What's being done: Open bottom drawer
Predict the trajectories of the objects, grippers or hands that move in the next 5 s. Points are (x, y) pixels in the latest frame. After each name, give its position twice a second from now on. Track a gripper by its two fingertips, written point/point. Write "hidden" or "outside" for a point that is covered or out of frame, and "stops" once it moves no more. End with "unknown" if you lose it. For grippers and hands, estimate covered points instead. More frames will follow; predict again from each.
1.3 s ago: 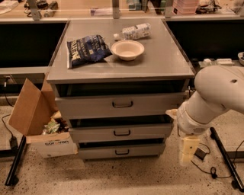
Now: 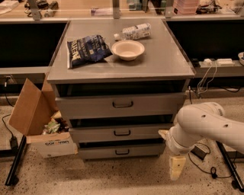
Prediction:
robot gripper with yellow fingers: (159, 132)/(173, 179) (158, 145)/(170, 187) (157, 153)/(169, 192) (156, 155)/(167, 193) (153, 152)/(164, 189) (149, 148)/(160, 183) (146, 146)/(154, 179) (144, 146)/(151, 178) (142, 146)/(149, 177) (141, 145)/(147, 176) (140, 144)/(146, 174)

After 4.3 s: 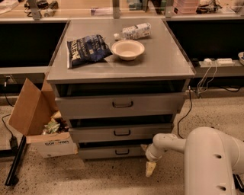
grey drawer with black handle: (122, 150) (122, 150) (122, 150) (122, 150) (122, 151) (122, 152) (122, 156) stops
robot gripper with yellow fingers: (141, 145)/(148, 176) (140, 145)/(146, 175) (140, 143)/(145, 173) (140, 143)/(143, 169) (140, 145)/(141, 164) (139, 146)/(139, 159) (139, 155)/(140, 164) (139, 155)/(140, 164) (139, 155)/(140, 164) (138, 154)/(140, 166) (137, 152)/(142, 174)

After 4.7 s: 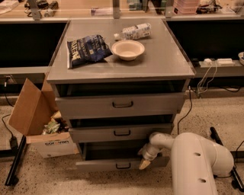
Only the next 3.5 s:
grey drawer with black handle: (122, 157) (122, 157) (122, 157) (123, 160) (123, 165) stops
robot gripper with yellow fingers: (138, 154)/(140, 169) (137, 152)/(143, 177) (136, 154)/(143, 183) (136, 162)/(142, 184) (136, 172)/(140, 182) (137, 174)/(141, 184) (136, 170)/(144, 188) (135, 166)/(147, 192)

